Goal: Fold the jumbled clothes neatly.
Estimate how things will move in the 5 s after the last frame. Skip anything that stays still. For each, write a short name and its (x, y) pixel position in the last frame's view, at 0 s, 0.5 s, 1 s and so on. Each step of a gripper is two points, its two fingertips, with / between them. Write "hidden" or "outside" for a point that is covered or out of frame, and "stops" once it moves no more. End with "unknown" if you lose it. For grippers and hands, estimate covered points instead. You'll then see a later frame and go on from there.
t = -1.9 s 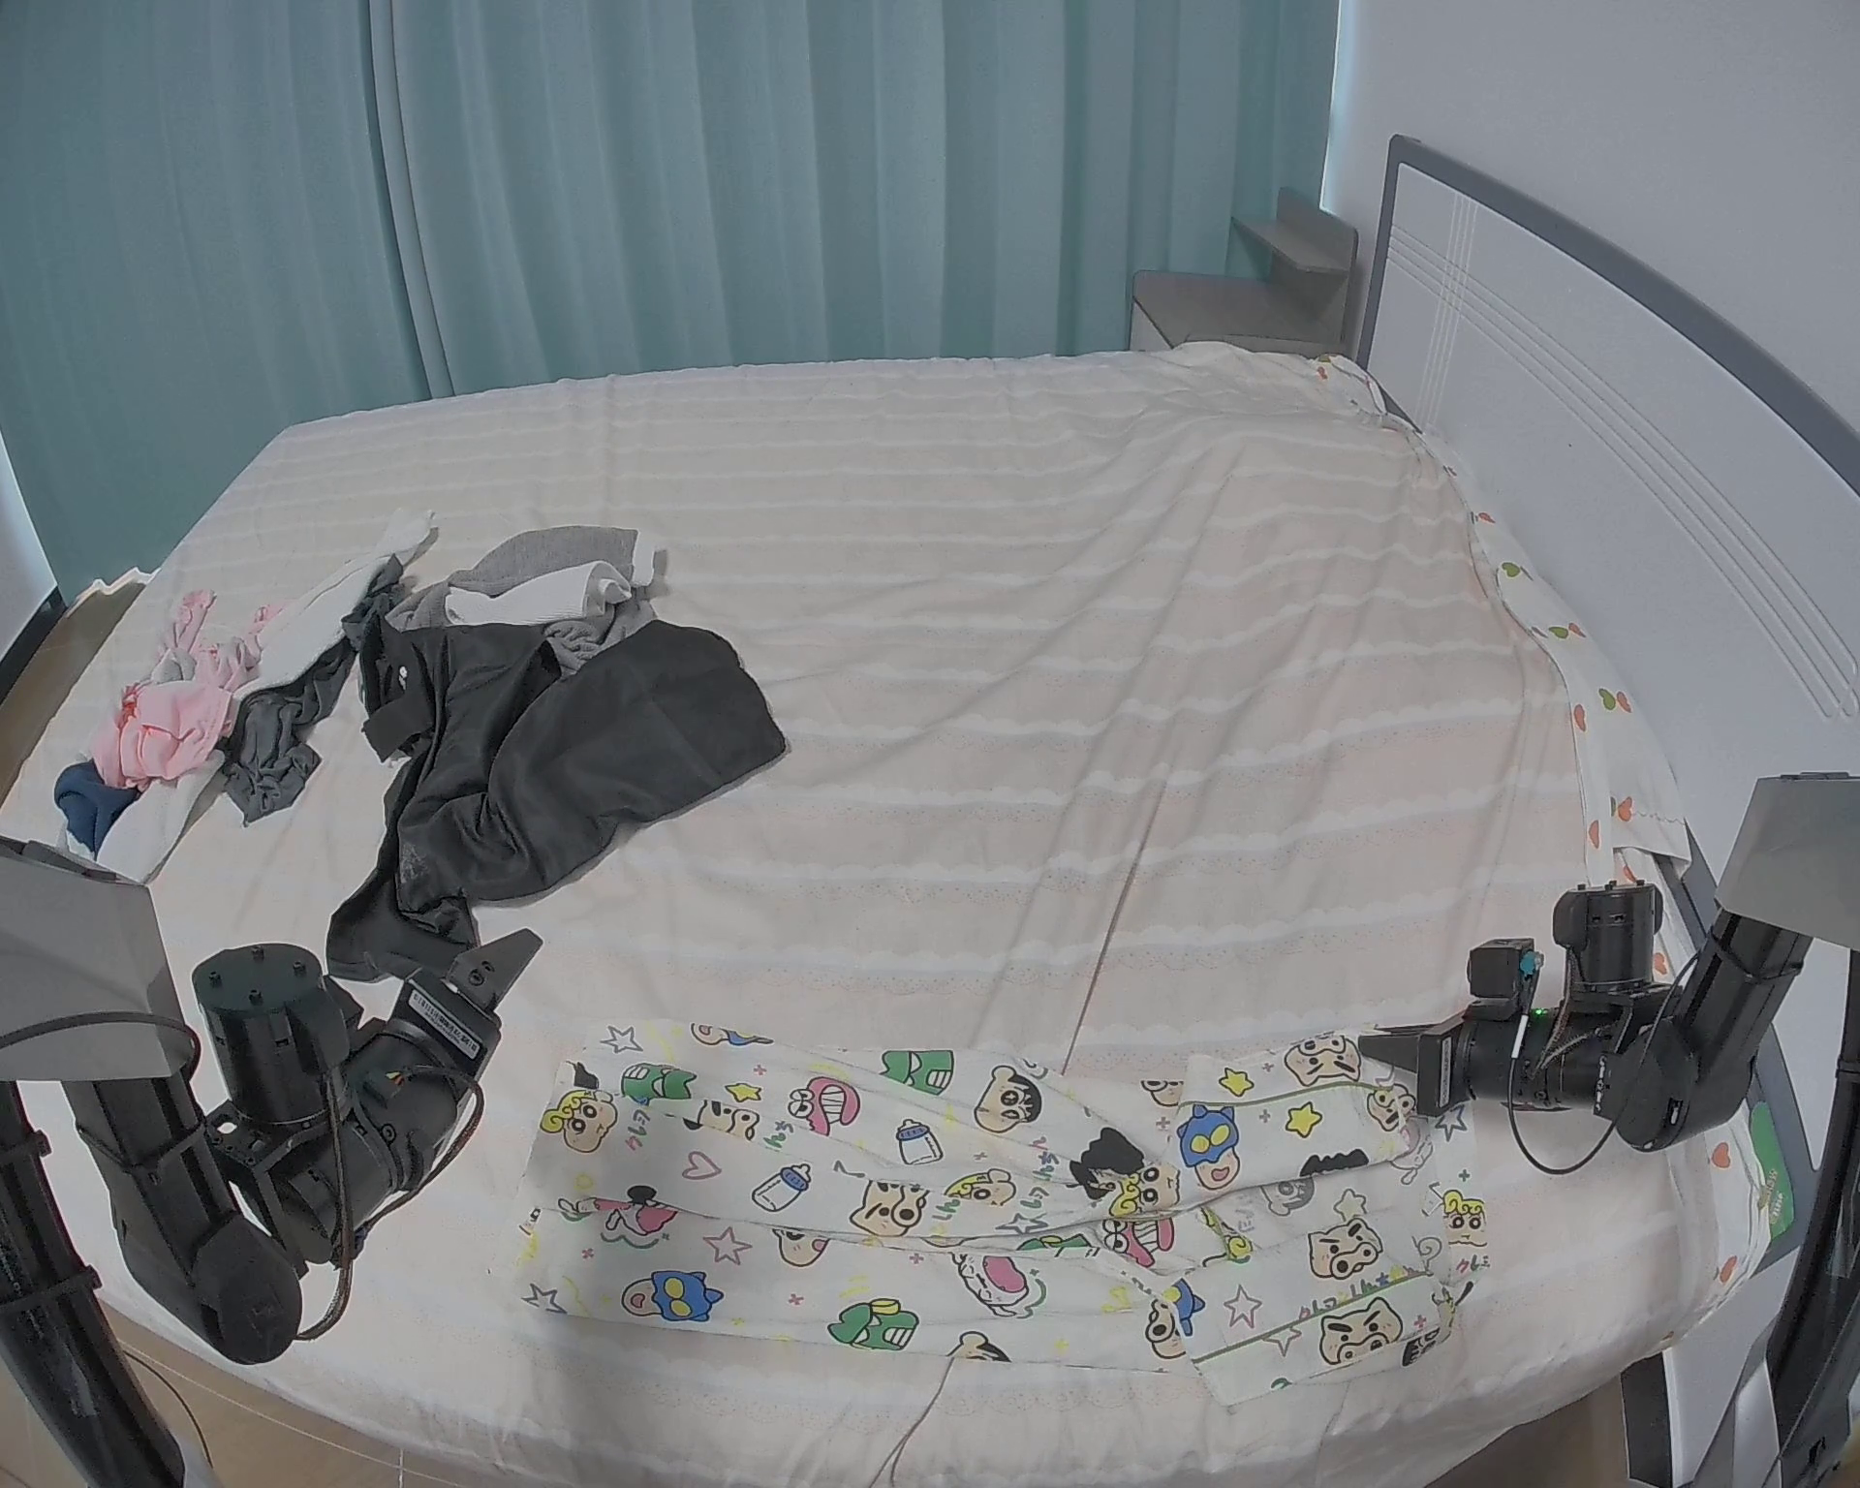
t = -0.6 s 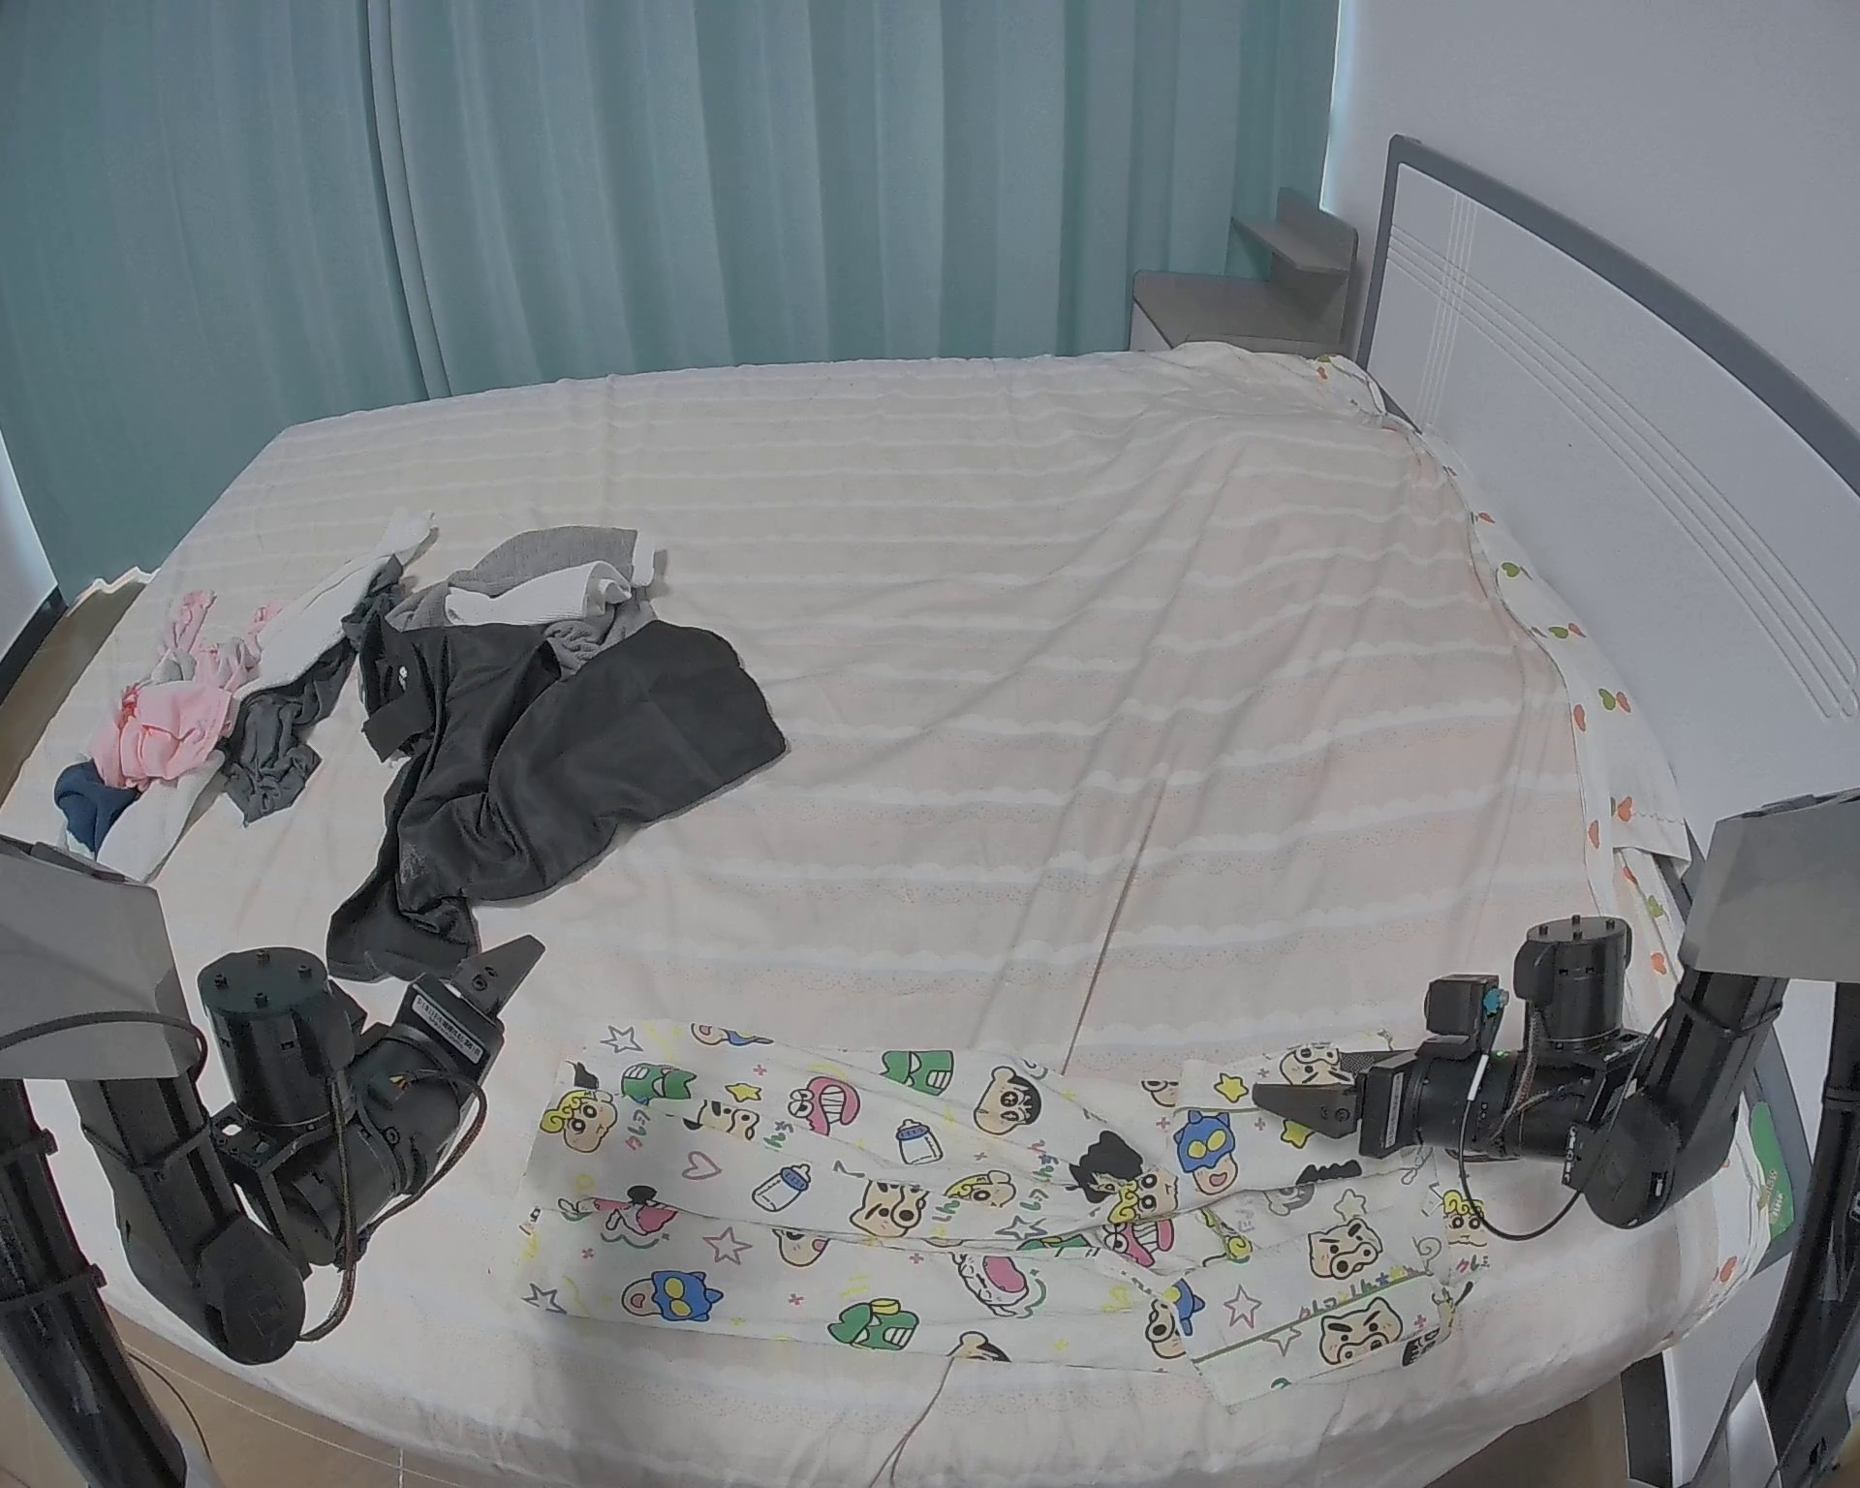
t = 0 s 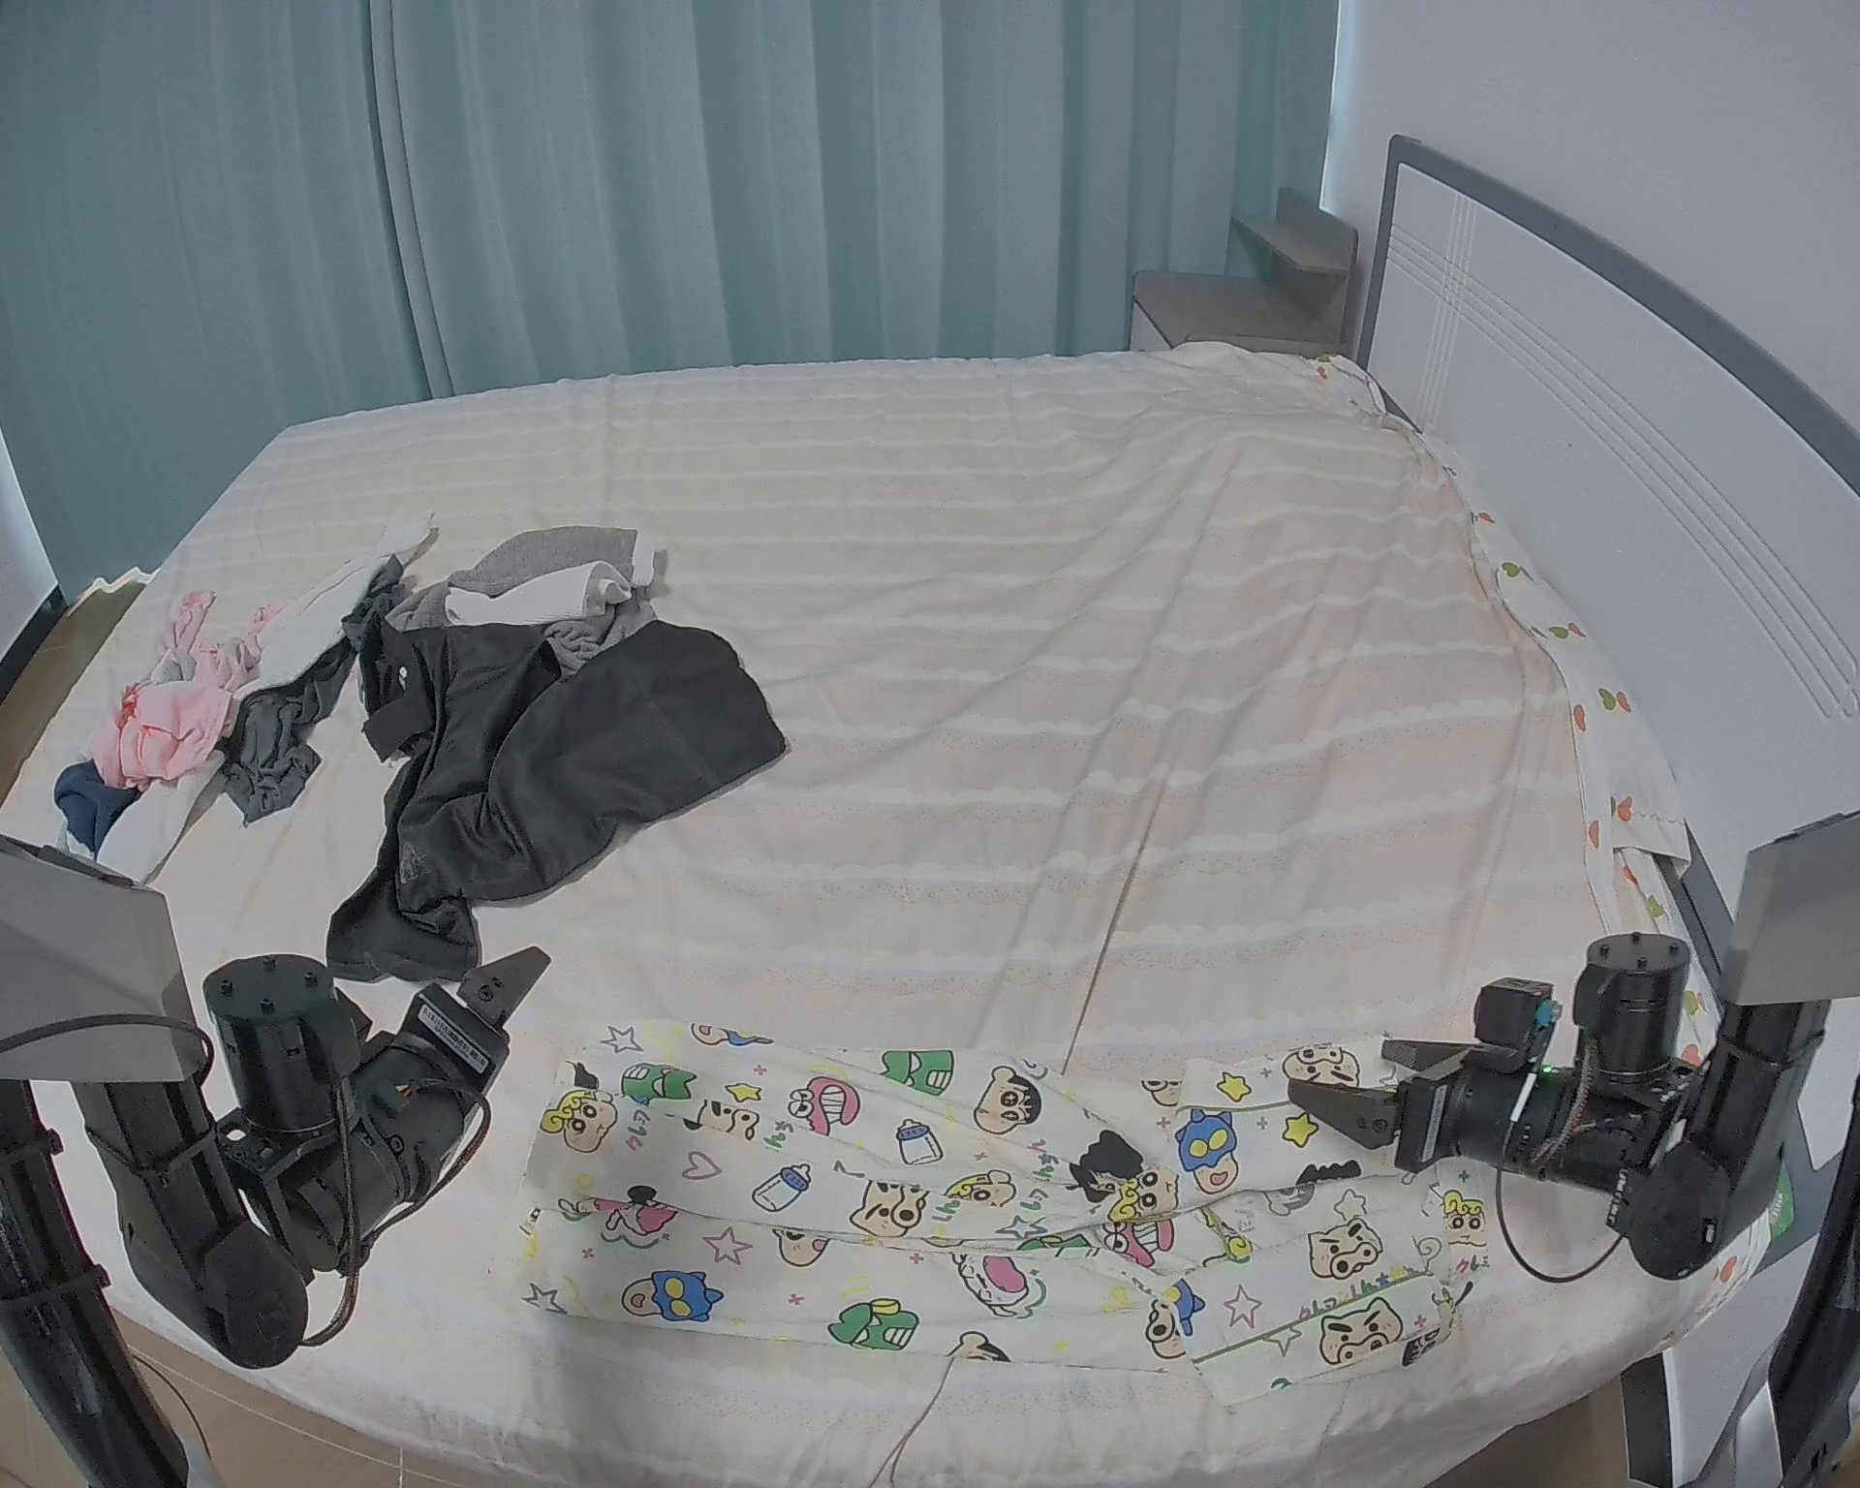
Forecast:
white cartoon-print pants: (1006, 1206) (1006, 1206) (1006, 1206) (1006, 1206) (1006, 1206) (1005, 1205) (995, 1200) (945, 1196) (850, 1190) (726, 1184) (678, 1180)
robot's left gripper: (476, 1062)/(532, 957) (465, 1084)/(582, 1052) (496, 1098)/(608, 1075) (535, 1097)/(643, 1089) (572, 1118)/(677, 1112) (618, 1131)/(680, 1129) (617, 1122)/(624, 1122) (534, 1105)/(541, 1104) (420, 1086)/(425, 1083) (278, 1071)/(281, 1067) (252, 1063)/(254, 1059)
robot's right gripper: (1294, 1068)/(1386, 1034) (1496, 924)/(1603, 905) (1619, 852)/(1716, 851) (1645, 840)/(1739, 841) (1630, 871)/(1726, 864) stops

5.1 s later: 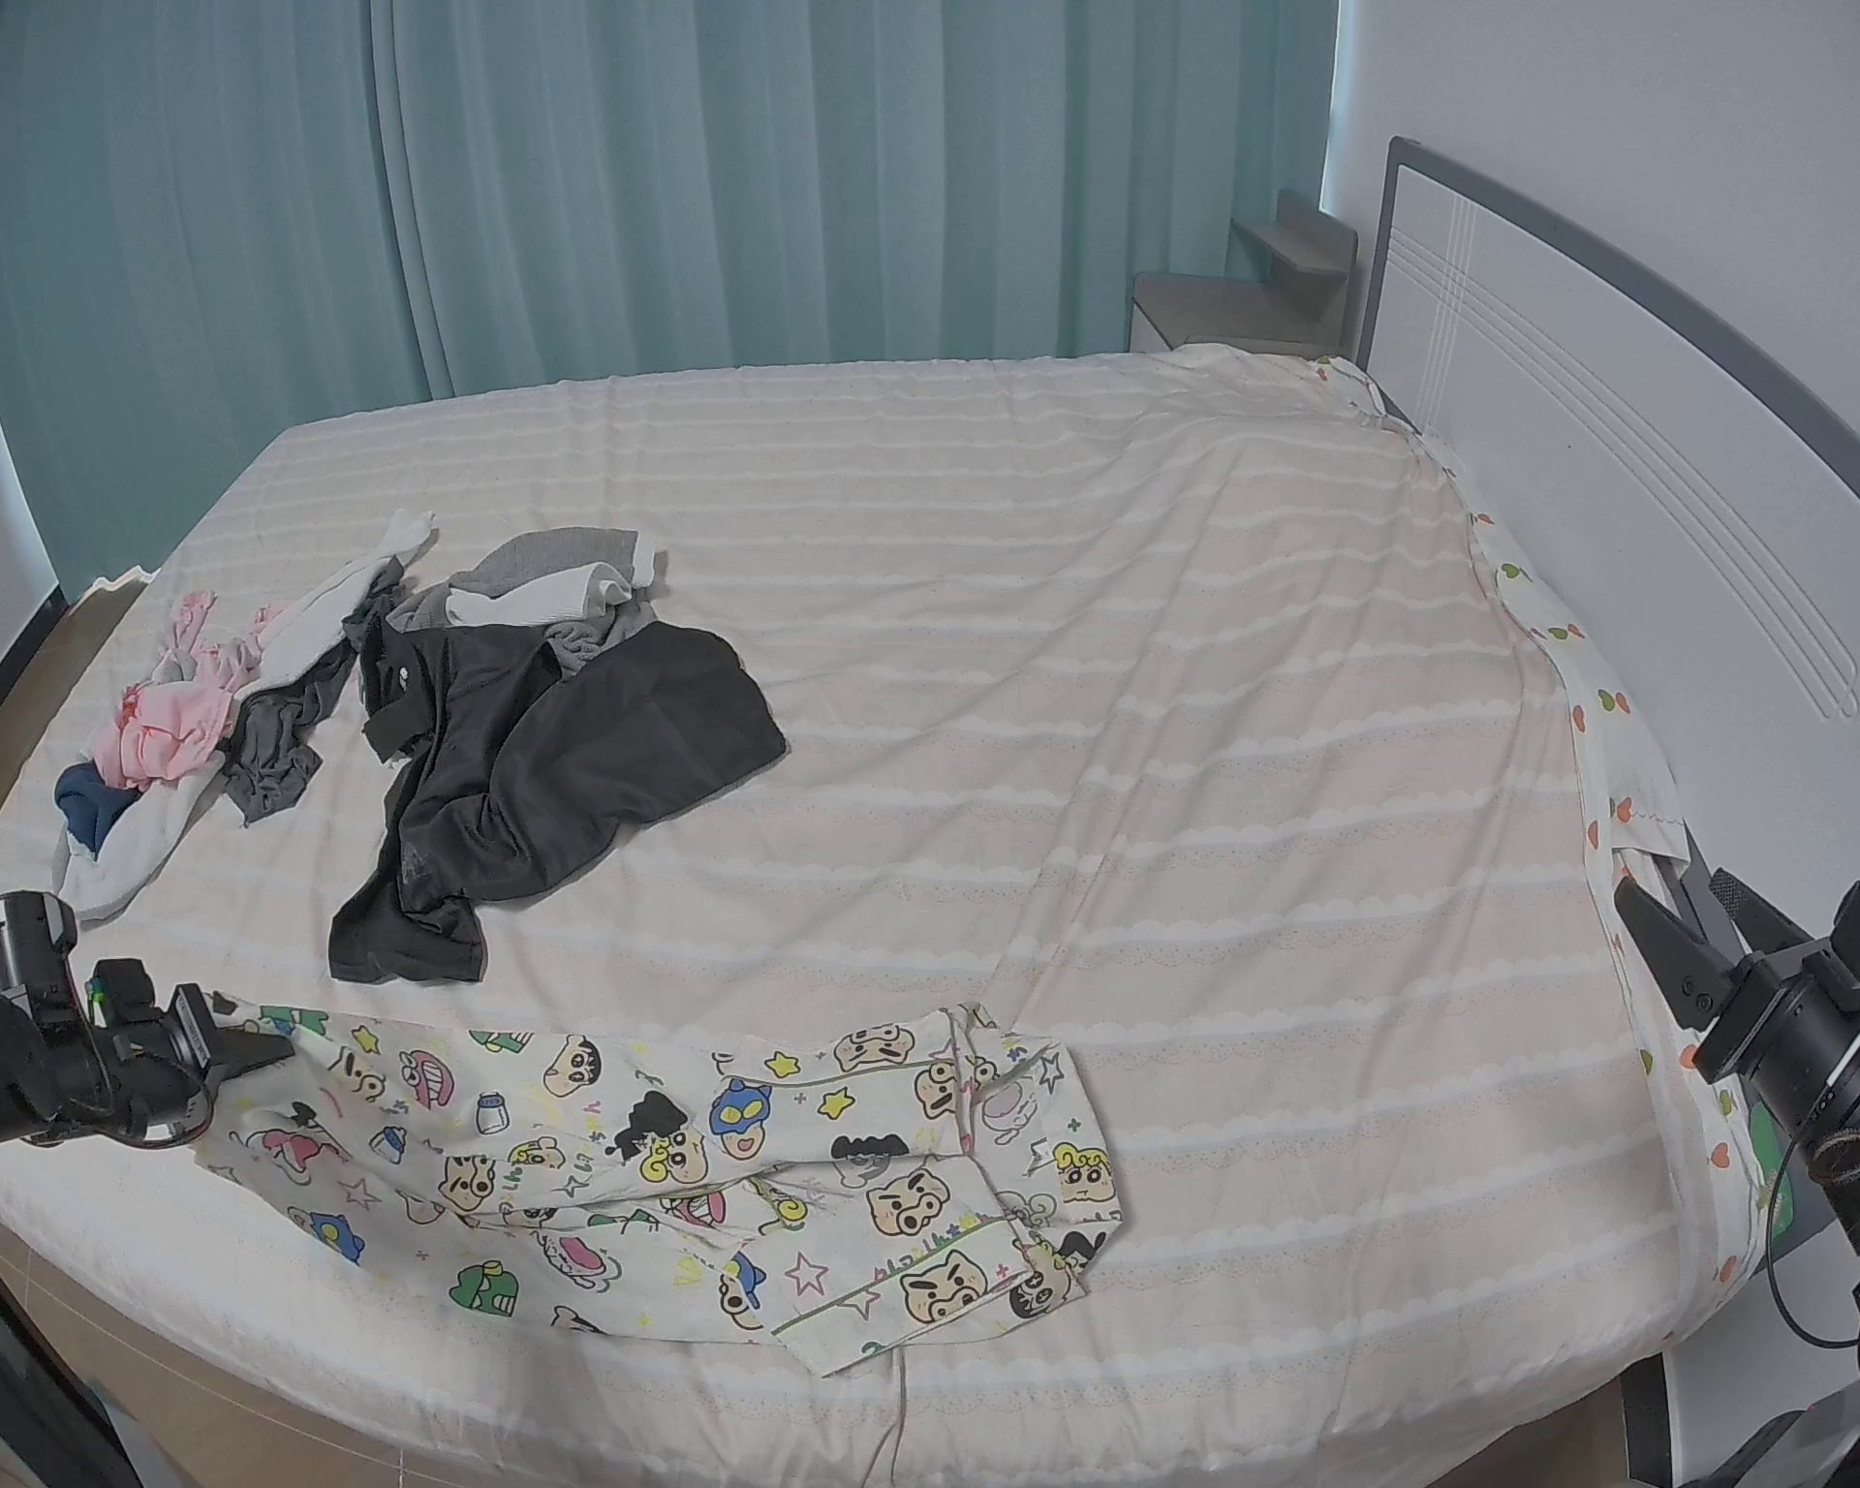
white cartoon-print pants: (680, 1180) (756, 1168) (831, 1162) (863, 1168) (878, 1174) stops
robot's left gripper: (277, 1051)/(280, 1047) (494, 995)/(500, 991) (836, 966)/(845, 961) (988, 1018)/(997, 1013) (952, 1042)/(1085, 965) (842, 963)/(968, 871) (501, 1000)/(553, 855) (437, 1070)/(460, 920) (444, 1110)/(466, 966) (446, 1123)/(470, 980) (449, 1128)/(472, 985)
robot's right gripper: (1637, 868)/(1724, 866) (1650, 865)/(1734, 864) (1649, 867)/(1733, 864) (1643, 871)/(1728, 868) (1642, 872)/(1727, 869) (1622, 891)/(1703, 892) (1302, 1102)/(1414, 1055) (1056, 1210)/(1176, 1082) (939, 1220)/(1024, 1068) (932, 1201)/(1006, 1052) (957, 1194)/(1025, 1057)

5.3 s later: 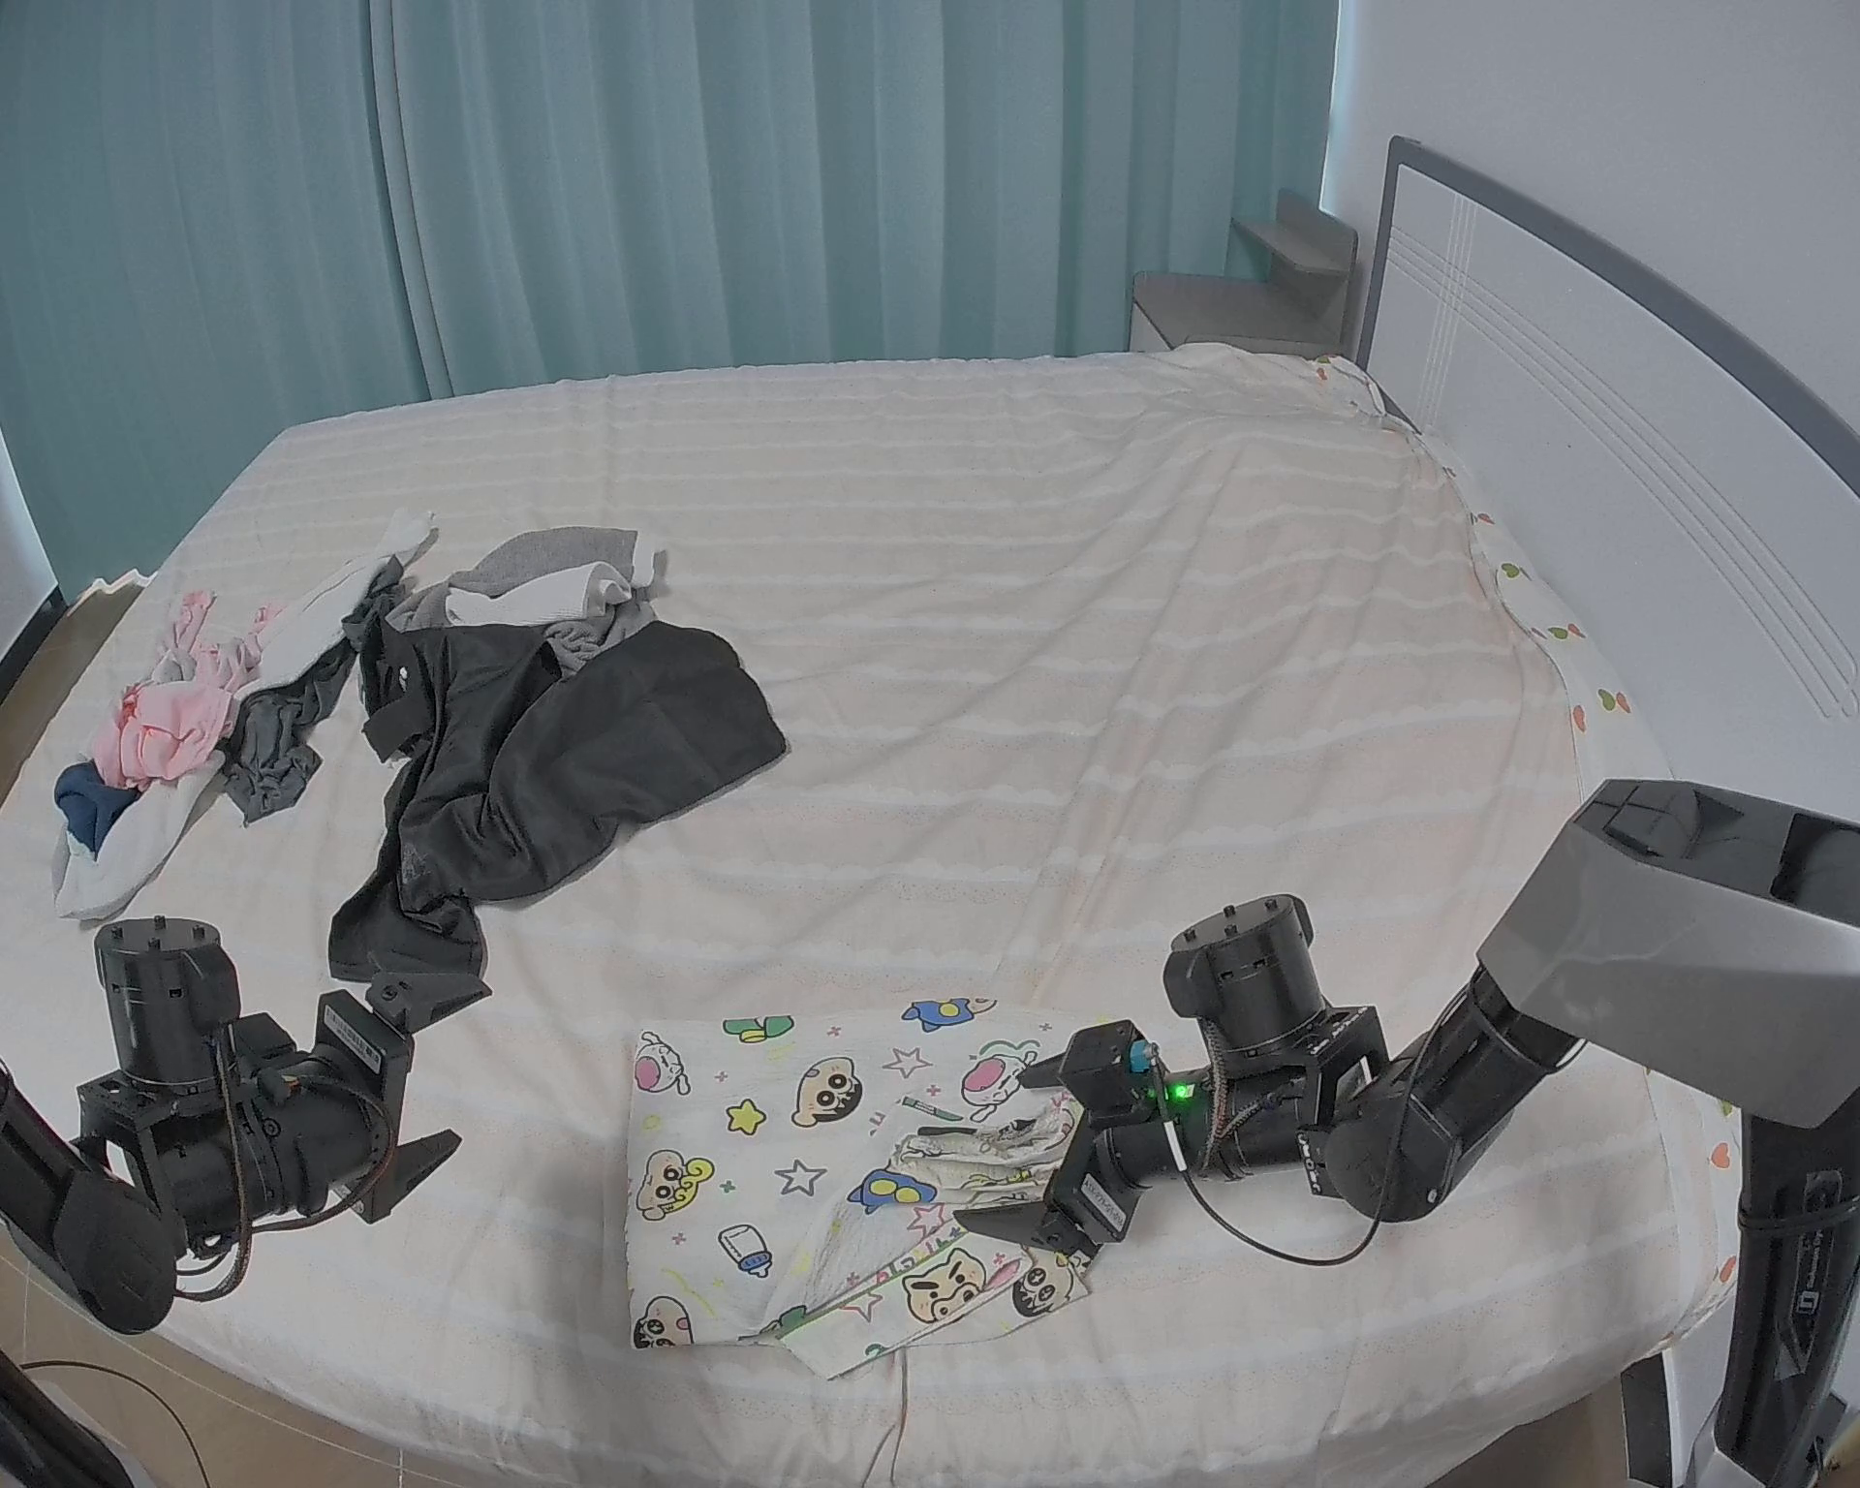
robot's right gripper: (954, 1195)/(1020, 1064) (965, 1140)/(977, 1114) (1010, 1175)/(1013, 1169) (1066, 1215)/(1069, 1208) (1078, 1275)/(1144, 1139) (1014, 1132)/(1116, 1014) (914, 1091)/(1045, 1075) (844, 1080)/(991, 1086) (832, 1176)/(978, 1166) (895, 1293)/(1045, 1264) (906, 1322)/(1068, 1280)

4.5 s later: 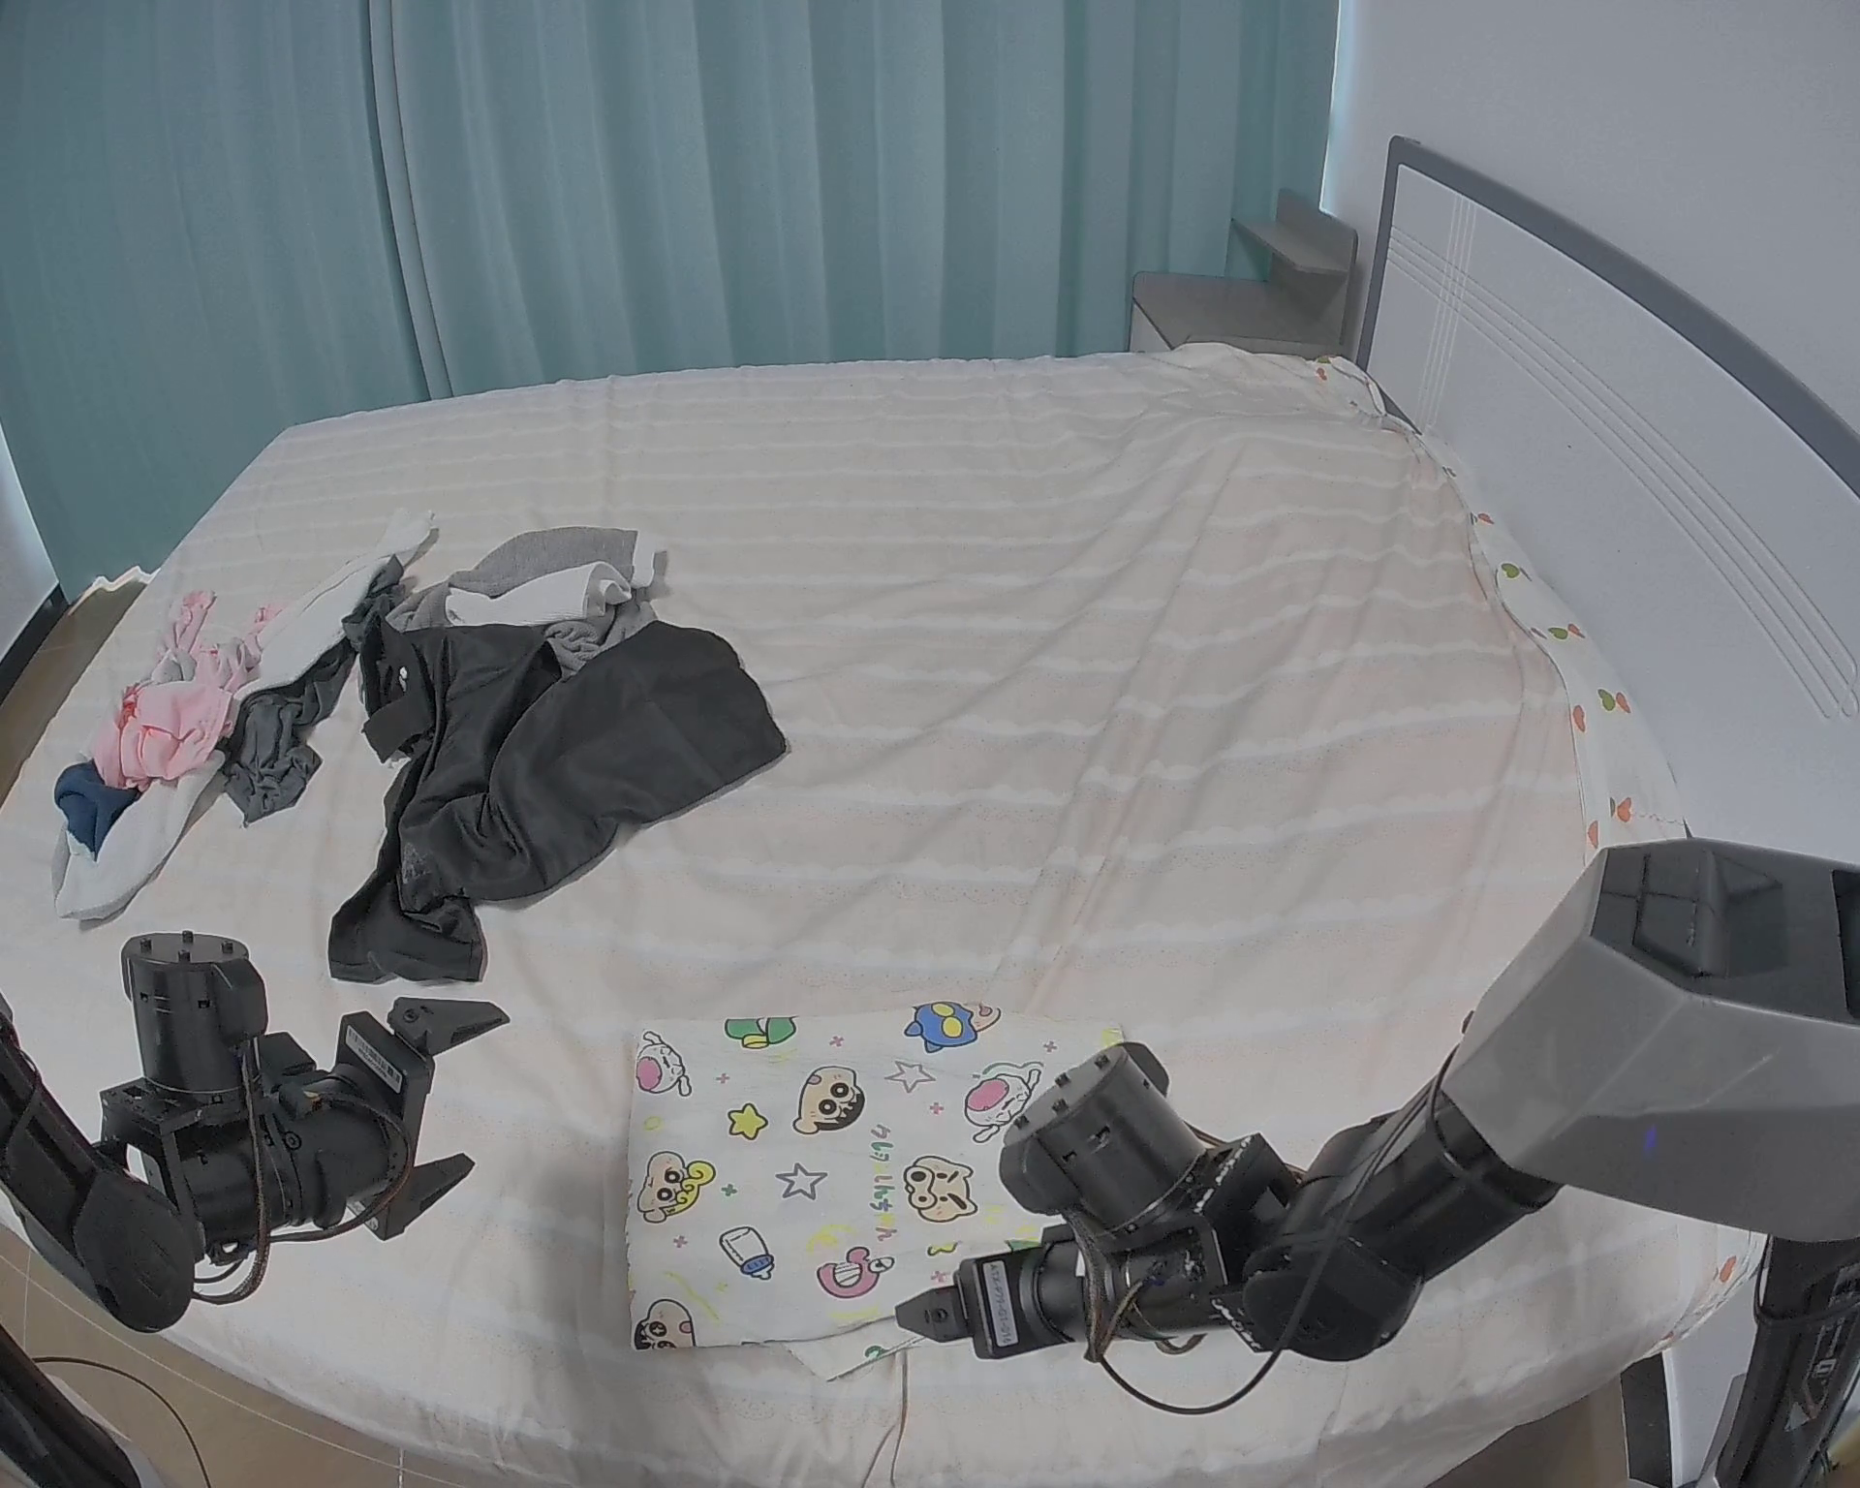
robot's right gripper: (895, 1293)/(1045, 1264) (906, 1322)/(1068, 1280) (807, 1289)/(960, 1254) (882, 1342)/(1027, 1304) (992, 1097)/(1131, 1084) (1022, 1004)/(1146, 999) (1024, 1031)/(1145, 1025) (1079, 1010)/(1084, 1010) (1108, 945)/(1113, 945) (1109, 967)/(1128, 966) (1235, 855)/(1352, 876)

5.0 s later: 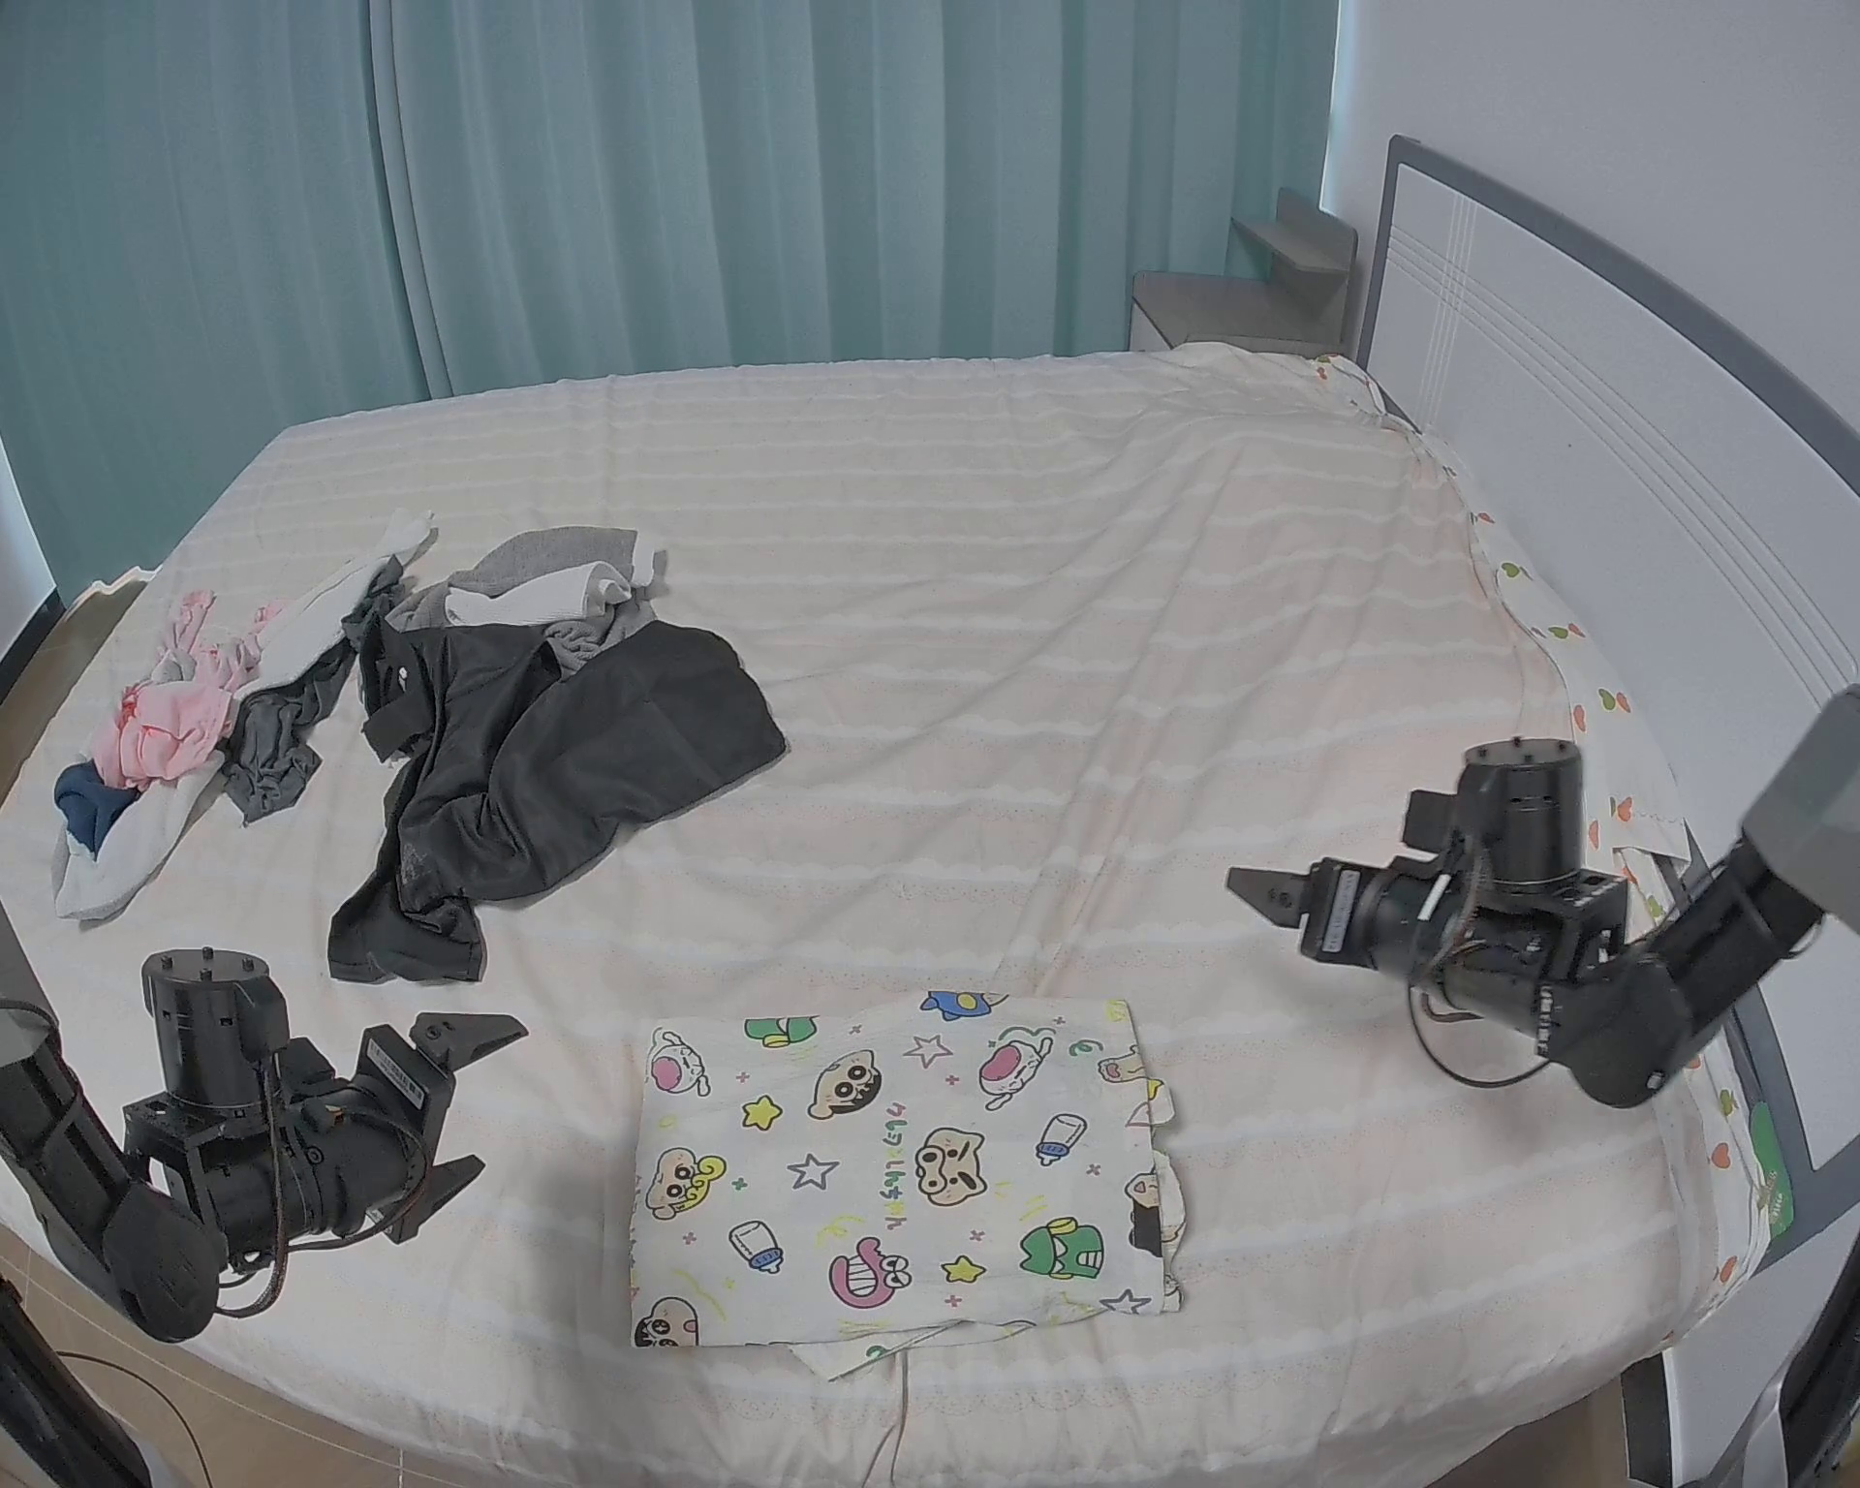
white cartoon-print pants: (904, 1174) (904, 1174) (904, 1174) (904, 1174) (904, 1174) (898, 1174) (820, 1151) (578, 1099) (436, 1077) (407, 1079) (407, 1081)
robot's left gripper: (476, 1157)/(512, 1029) (514, 1162)/(602, 1099) (585, 1187)/(685, 1186) (608, 1177)/(701, 1162) (666, 1153)/(758, 1132) (719, 1130)/(730, 1128) (624, 1094)/(631, 1090) (386, 1048)/(391, 1043) (235, 1054)/(239, 1047) (179, 1113)/(213, 1031) (146, 1039)/(163, 968)
robot's right gripper: (1235, 855)/(1352, 876) (1556, 791)/(1645, 844) (1798, 729)/(1841, 787) outside outside outside outside outside (1858, 721)/outside stops

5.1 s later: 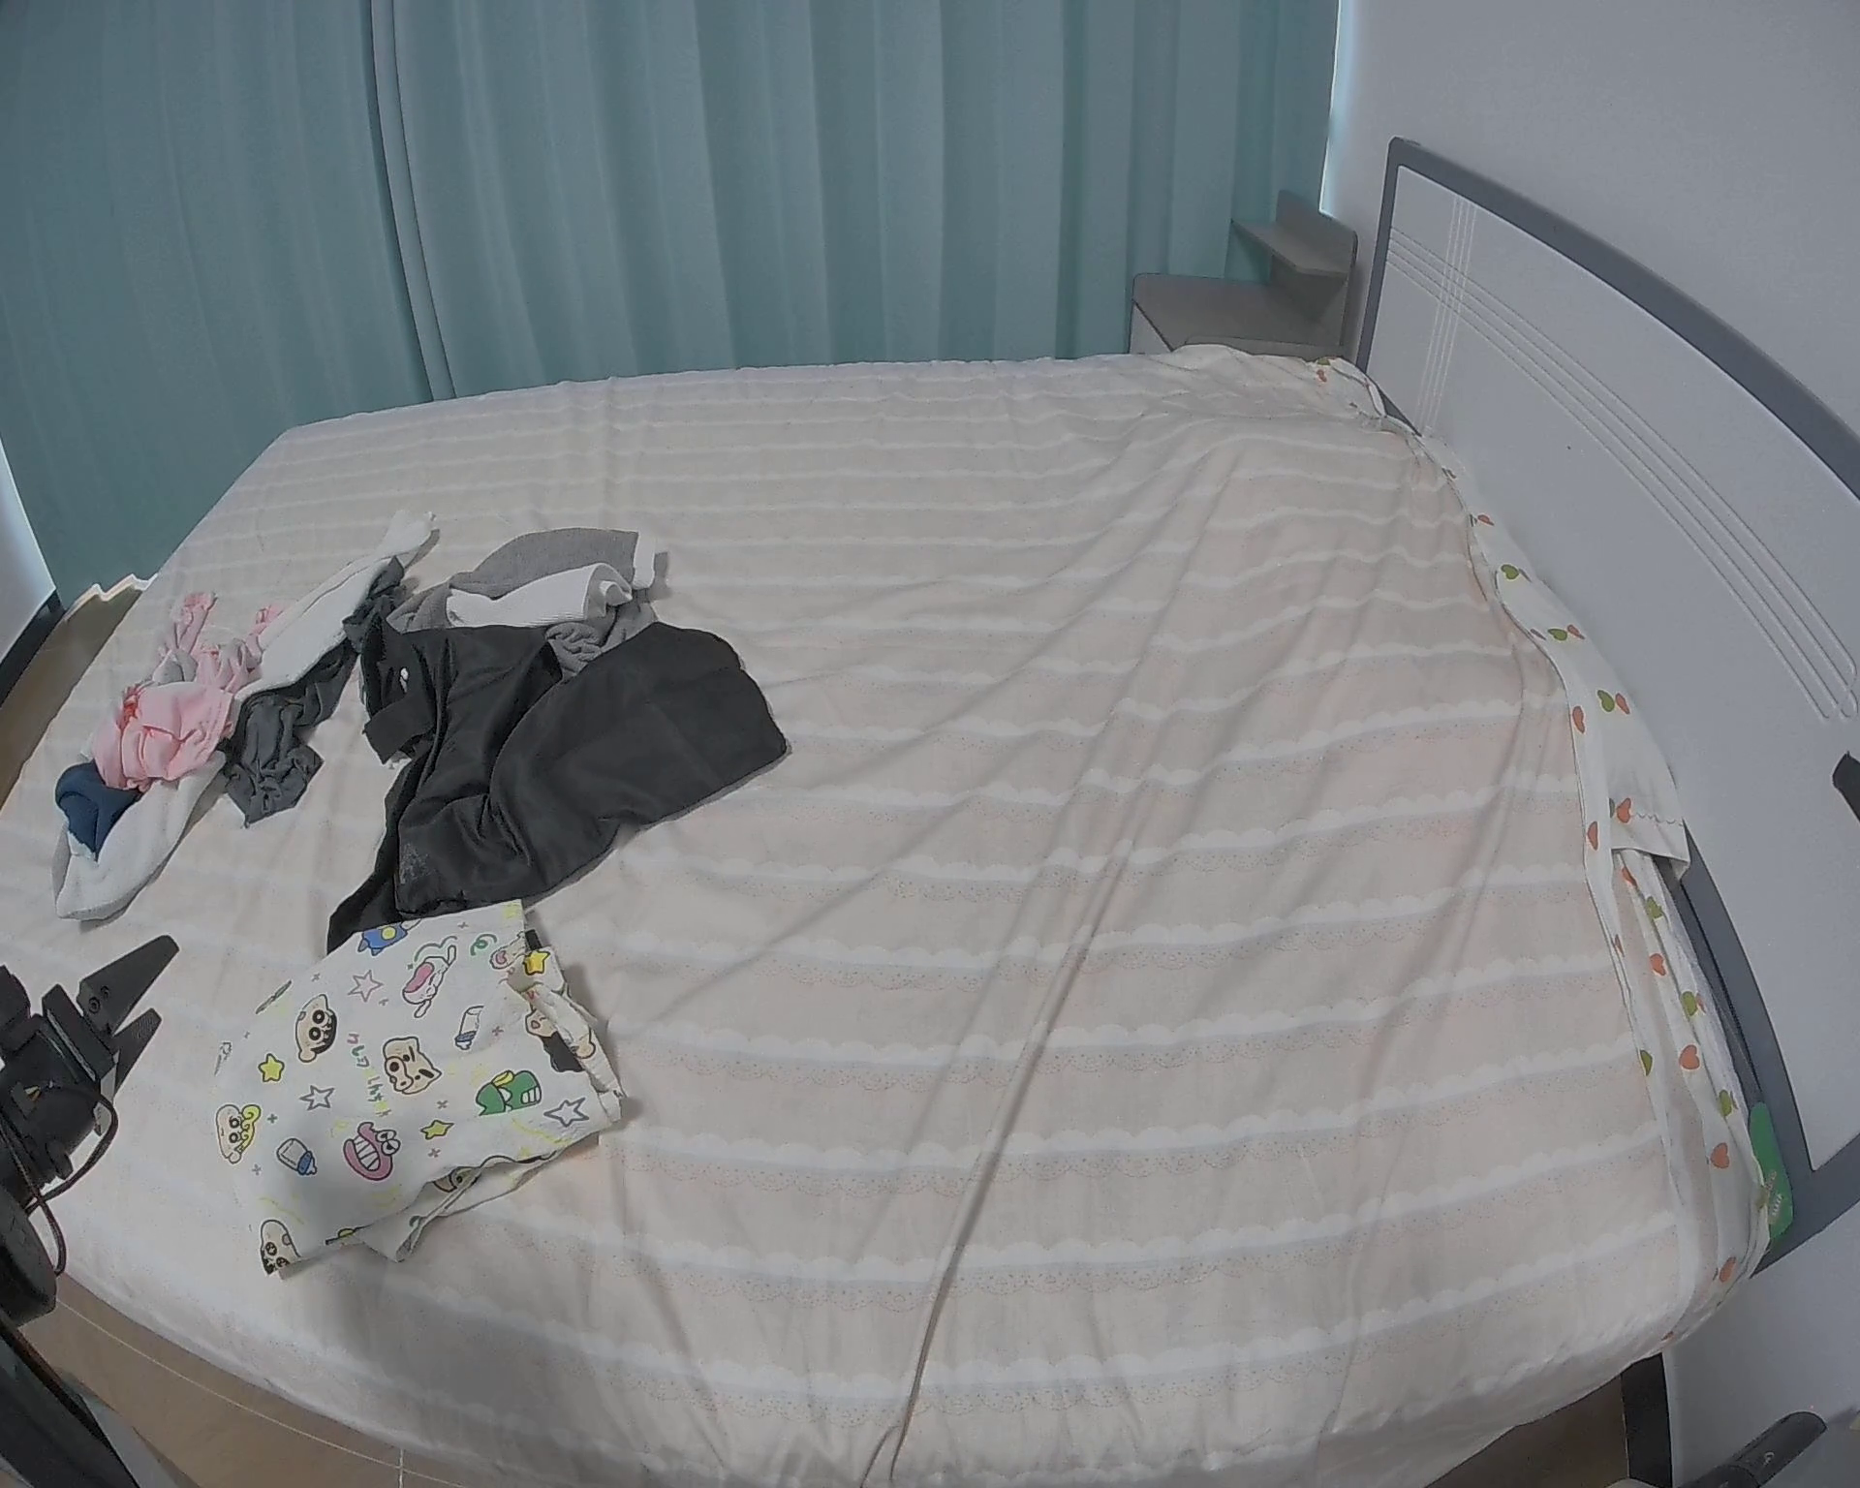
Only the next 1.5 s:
robot's left gripper: (147, 1016)/(162, 949) (269, 1057)/(235, 1055) (391, 1481)/outside (199, 1285)/(318, 1442)
robot's right gripper: (1856, 743)/outside (1810, 945)/(1844, 931) (1711, 1263)/(1795, 1170) (1725, 1275)/(1827, 1184)

